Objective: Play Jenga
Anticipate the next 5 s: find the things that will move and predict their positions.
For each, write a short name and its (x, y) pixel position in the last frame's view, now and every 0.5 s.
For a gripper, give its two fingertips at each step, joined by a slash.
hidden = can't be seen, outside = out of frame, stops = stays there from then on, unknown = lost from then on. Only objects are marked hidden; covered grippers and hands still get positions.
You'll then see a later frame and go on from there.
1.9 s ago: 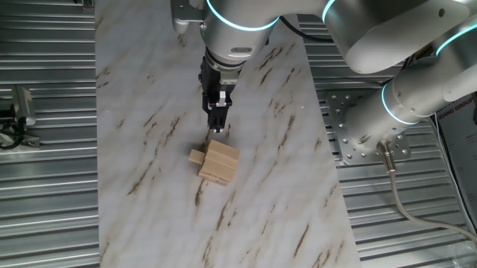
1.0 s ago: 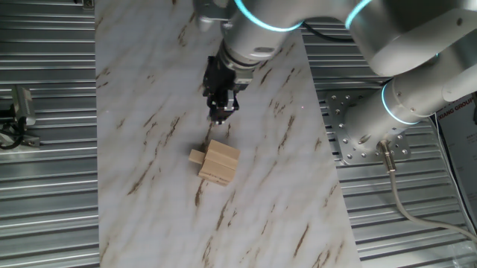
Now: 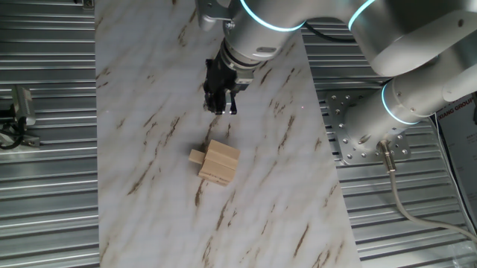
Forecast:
black two-finger gripper: (220, 113)/(209, 91) (219, 113)/(209, 91) (216, 114)/(208, 92) (214, 115)/(208, 92) (212, 115)/(207, 93) (211, 115)/(206, 93) (209, 116)/(205, 94) (207, 118)/(204, 96) (204, 121)/(202, 99) (202, 126)/(201, 103) (201, 129)/(200, 105)

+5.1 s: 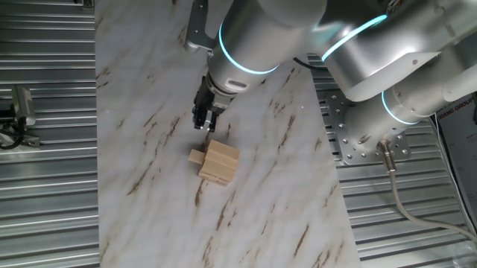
black two-finger gripper: (201, 129)/(200, 106) (202, 135)/(200, 111) (202, 140)/(201, 117) (203, 147)/(202, 122) (204, 149)/(203, 125) (204, 150)/(202, 125) (204, 150)/(202, 125) (206, 149)/(201, 125) (206, 146)/(200, 123) (204, 148)/(200, 124) (203, 150)/(200, 126)

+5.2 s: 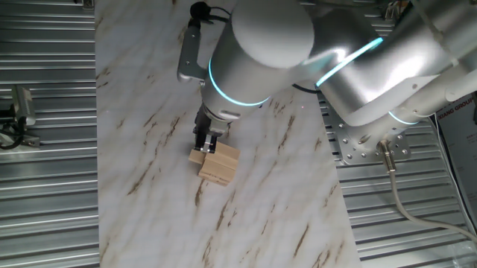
black two-finger gripper: (203, 150)/(200, 127) (201, 150)/(199, 127) (199, 151)/(197, 128) (196, 152)/(194, 129) stops

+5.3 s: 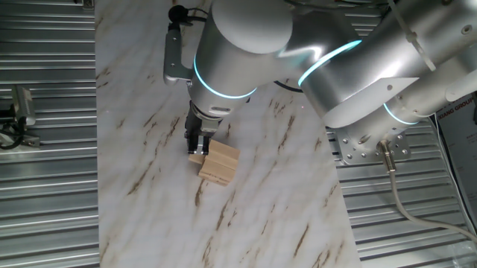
black two-finger gripper: (196, 153)/(191, 131) (195, 153)/(193, 130) (195, 153)/(193, 130) (196, 153)/(195, 131) (198, 153)/(196, 131) (199, 156)/(197, 134) (198, 160)/(197, 137) stops

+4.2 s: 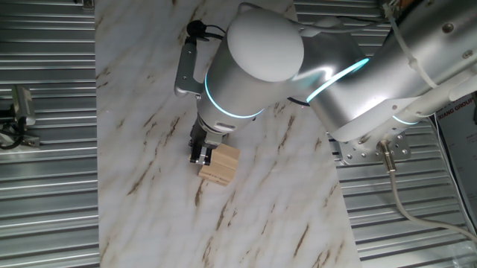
black two-finger gripper: (198, 162)/(196, 139) (198, 162)/(196, 139) (198, 163)/(196, 143) (197, 163)/(195, 145) (195, 163)/(194, 145) (195, 163)/(194, 145) (194, 163)/(193, 145) (193, 164)/(192, 146) (192, 168)/(193, 153) stops

